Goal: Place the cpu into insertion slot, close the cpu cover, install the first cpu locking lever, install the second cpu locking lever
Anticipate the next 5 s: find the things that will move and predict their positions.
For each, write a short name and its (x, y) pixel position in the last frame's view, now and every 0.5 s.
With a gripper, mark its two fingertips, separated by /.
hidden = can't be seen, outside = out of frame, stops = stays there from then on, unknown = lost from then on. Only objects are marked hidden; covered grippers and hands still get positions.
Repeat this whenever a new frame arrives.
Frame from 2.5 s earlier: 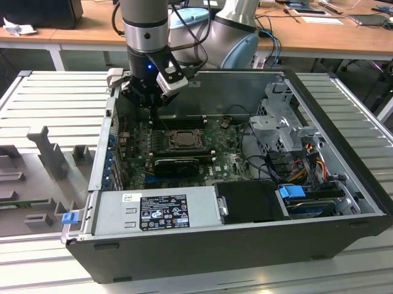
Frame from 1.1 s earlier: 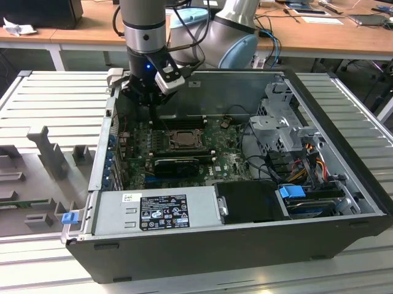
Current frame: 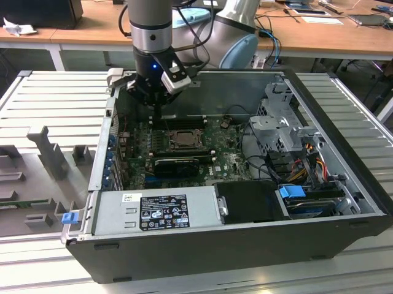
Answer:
first metal CPU locking lever: (166, 124) (167, 124) (168, 123) (176, 123) (181, 124) stops
gripper: (158, 117)/(158, 117) (160, 117)/(160, 117) (163, 117)/(163, 117) (167, 117)/(167, 117) (172, 117)/(171, 117) (174, 117)/(173, 118) (177, 118)/(176, 118) (179, 118)/(179, 118) (181, 118)/(181, 118) stops

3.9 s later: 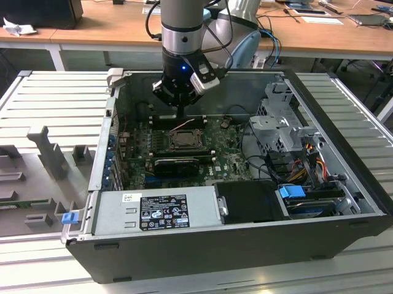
gripper: (181, 118)/(180, 118) (182, 118)/(181, 118) (183, 118)/(183, 118) (183, 118)/(183, 118) (184, 118)/(184, 118) (186, 117)/(186, 117) (186, 118)/(186, 118) (186, 121)/(185, 121) stops

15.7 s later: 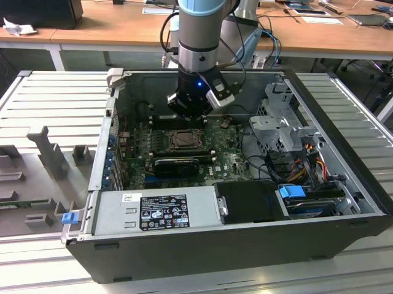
gripper: (192, 127)/(192, 127) (193, 128)/(192, 128) (193, 129)/(192, 129) (193, 128)/(193, 128) (193, 129)/(193, 129) (193, 130)/(193, 130) (193, 129)/(193, 129) (193, 130)/(193, 130) (193, 132)/(193, 132) (194, 135)/(194, 135) (194, 142)/(194, 142)

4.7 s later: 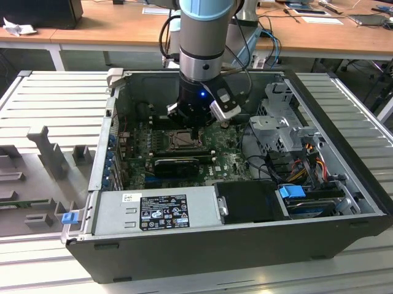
second metal CPU locking lever: (185, 142) (185, 142) (185, 142) (185, 142) (184, 143) (184, 144) (184, 145) (183, 147) (183, 149) stops
gripper: (194, 138)/(194, 138) (192, 143)/(192, 143) (184, 143)/(183, 143) (181, 146)/(181, 146) (179, 148)/(179, 148) (176, 148)/(176, 148) (173, 148)/(173, 148) (171, 148)/(170, 148) stops

